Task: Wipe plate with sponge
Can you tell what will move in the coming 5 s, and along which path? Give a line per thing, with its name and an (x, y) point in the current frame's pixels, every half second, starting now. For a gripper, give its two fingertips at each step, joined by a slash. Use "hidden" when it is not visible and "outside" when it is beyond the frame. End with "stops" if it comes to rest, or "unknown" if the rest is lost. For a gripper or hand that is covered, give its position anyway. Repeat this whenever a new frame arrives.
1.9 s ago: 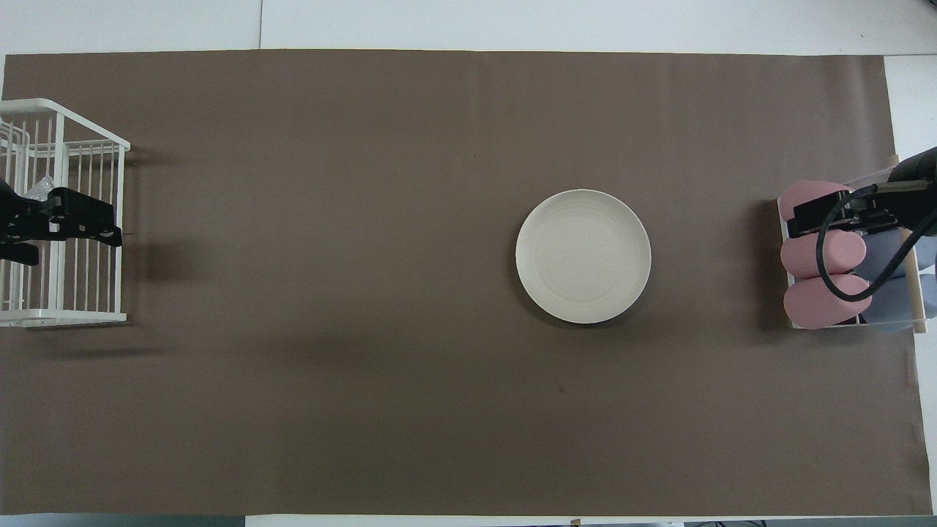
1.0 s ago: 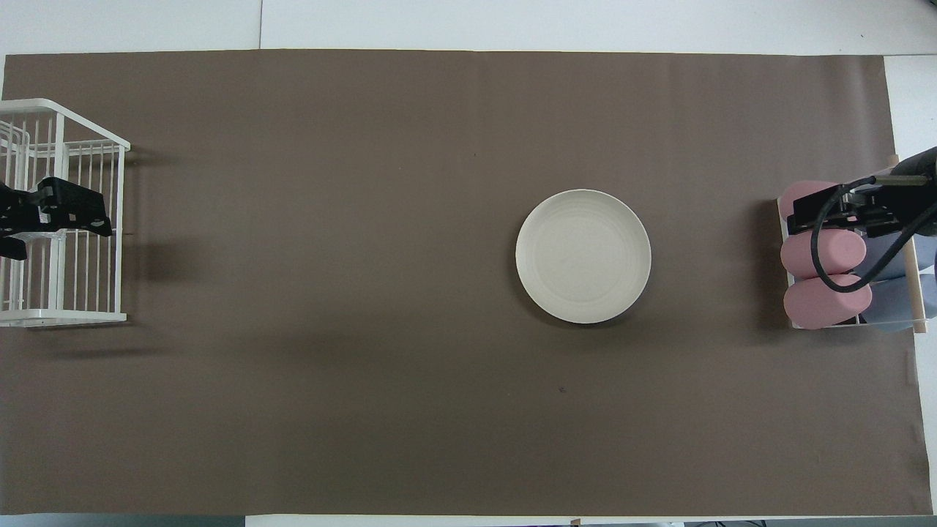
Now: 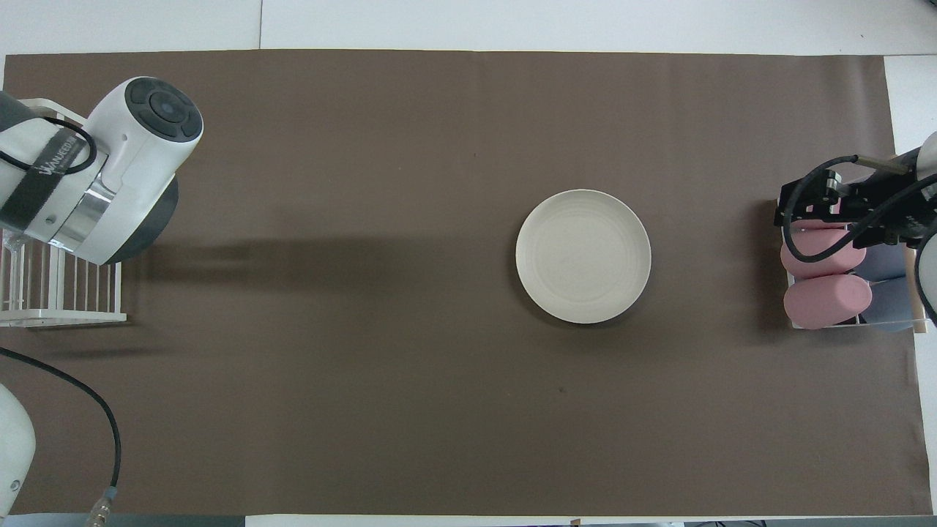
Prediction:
silver mesh sponge: hidden hidden (38, 211) hidden (50, 217) (135, 205) (183, 180) (298, 249) (373, 305) (396, 321) (411, 332)
robot's left gripper: (100, 213)/(22, 216) (86, 202)/(10, 205) (61, 199)/(40, 201) (44, 194)/(40, 195) (43, 185)/(40, 186) (122, 178)/(119, 180) (150, 152)/(149, 155) (276, 227)/(276, 229) (352, 285)/(352, 287) (389, 309)/(389, 310) (391, 313)/(390, 314)
robot's right gripper: (853, 237)/(779, 217) (816, 250)/(747, 211) (783, 270)/(721, 219) (750, 293)/(699, 231) (678, 321)/(639, 251) (667, 326)/(626, 257) (646, 337)/(606, 267) (589, 335)/(565, 258) (493, 361)/(482, 283) (472, 371)/(464, 294) (437, 388)/(428, 314)

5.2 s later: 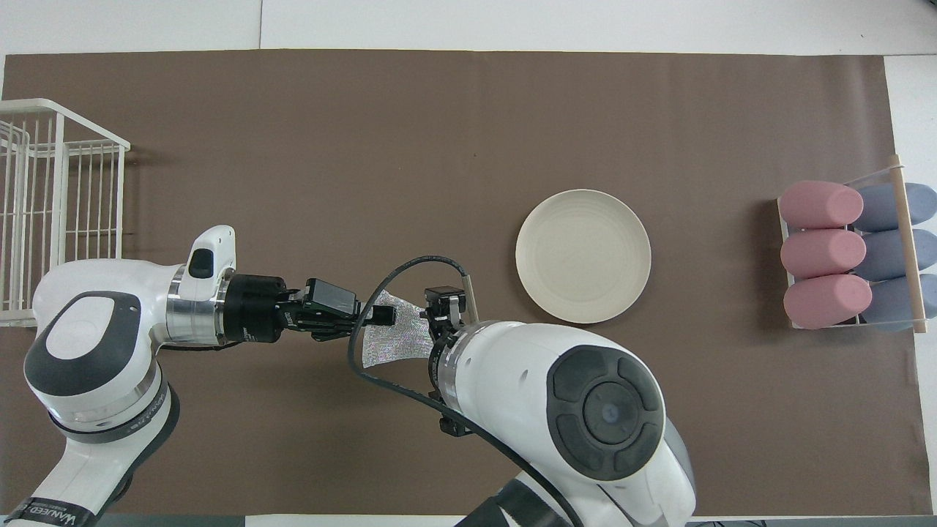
silver mesh sponge: (410, 332) (410, 332) (407, 331) (397, 332) (397, 332) (414, 324) (508, 270) (556, 273) (569, 270) (583, 263) (580, 265)
robot's left gripper: (391, 314)/(390, 315) (390, 315)/(390, 316) (388, 316)/(388, 317) (388, 318)/(388, 319) (388, 316)/(388, 323) (376, 304)/(377, 331) (338, 309)/(329, 331) (299, 314)/(274, 328) (286, 310)/(260, 323) (281, 308)/(254, 321) (278, 307)/(252, 321)
robot's right gripper: (437, 389)/(429, 316) (438, 382)/(431, 310) (428, 371)/(424, 304) (423, 346)/(420, 325) (422, 338)/(420, 331) (435, 327)/(433, 320) (523, 266)/(521, 261) (565, 271)/(562, 266) (588, 261)/(585, 257) (608, 252)/(605, 248) (580, 262)/(577, 258)

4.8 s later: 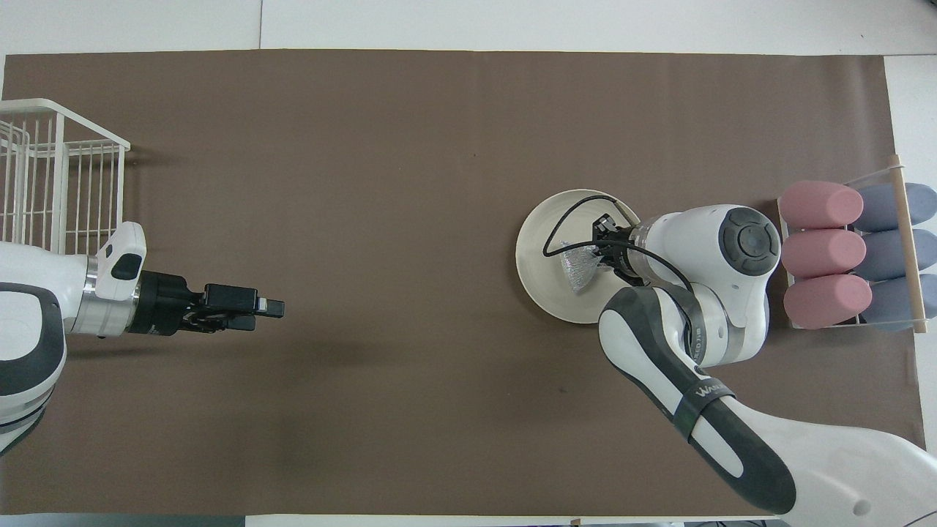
silver mesh sponge: (583, 263) (576, 268) (587, 265) (584, 266) (567, 271) (545, 268) (492, 278) (451, 291) (432, 297) stops
robot's left gripper: (279, 308)/(253, 321) (277, 305)/(251, 319) (275, 302)/(249, 316) (275, 298)/(249, 313) (277, 298)/(250, 314) (284, 297)/(256, 313) (302, 285)/(280, 304) (359, 292)/(345, 307) (395, 313)/(387, 321) (418, 309)/(406, 315) (437, 303)/(430, 306)
robot's right gripper: (597, 256)/(594, 252) (573, 266)/(570, 261) (612, 252)/(609, 248) (606, 253)/(604, 249) (579, 263)/(576, 259) (560, 258)/(558, 253) (512, 271)/(510, 266) (463, 298)/(461, 292) stops

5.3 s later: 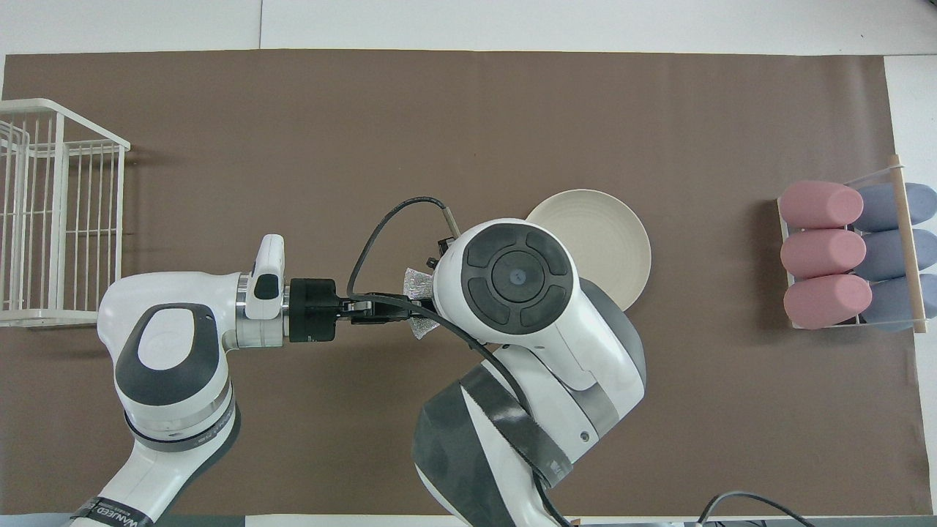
silver mesh sponge: (435, 299) (440, 299) (431, 291) (408, 292) (370, 287) (299, 294) (185, 309) hidden hidden hidden hidden
robot's left gripper: (437, 304)/(436, 305) (435, 303)/(434, 303) (423, 293)/(422, 294) (405, 298)/(403, 299) (375, 287)/(372, 289) (300, 300)/(296, 301) (187, 306)/(181, 306) (83, 296)/(77, 296) (31, 249)/(25, 248) (48, 214)/(43, 213) (36, 197)/(31, 196)
robot's right gripper: (458, 296)/(456, 290) (481, 304)/(460, 264) (632, 254)/(574, 212) (746, 241)/(676, 225) (796, 249)/(723, 246) (838, 239)/(762, 240) stops

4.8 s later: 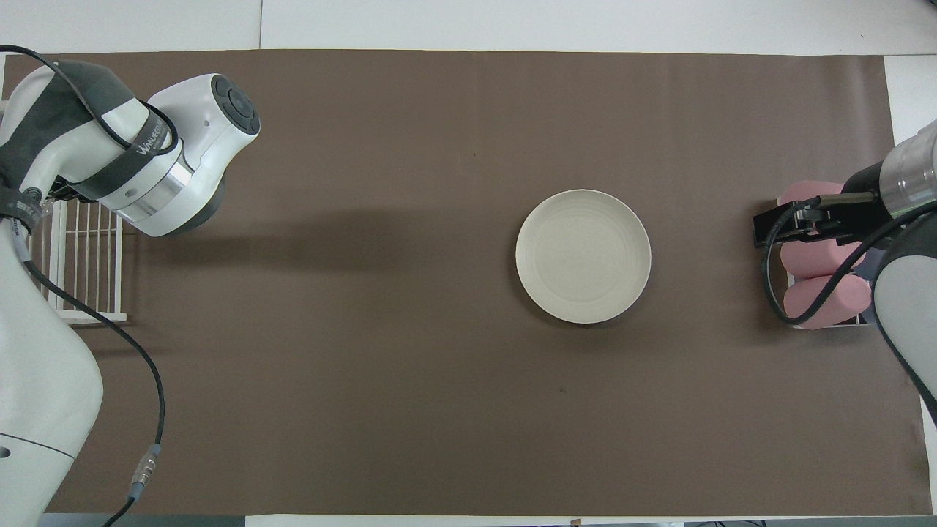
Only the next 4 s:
robot's left gripper: (36, 199)/(30, 198) (42, 199)/(37, 198) (40, 196)/(31, 195) (72, 197)/(4, 189) (80, 194)/(6, 185) (98, 194)/(13, 199) (97, 201)/(16, 226) (90, 248)/(9, 275) (120, 239)/(48, 263)

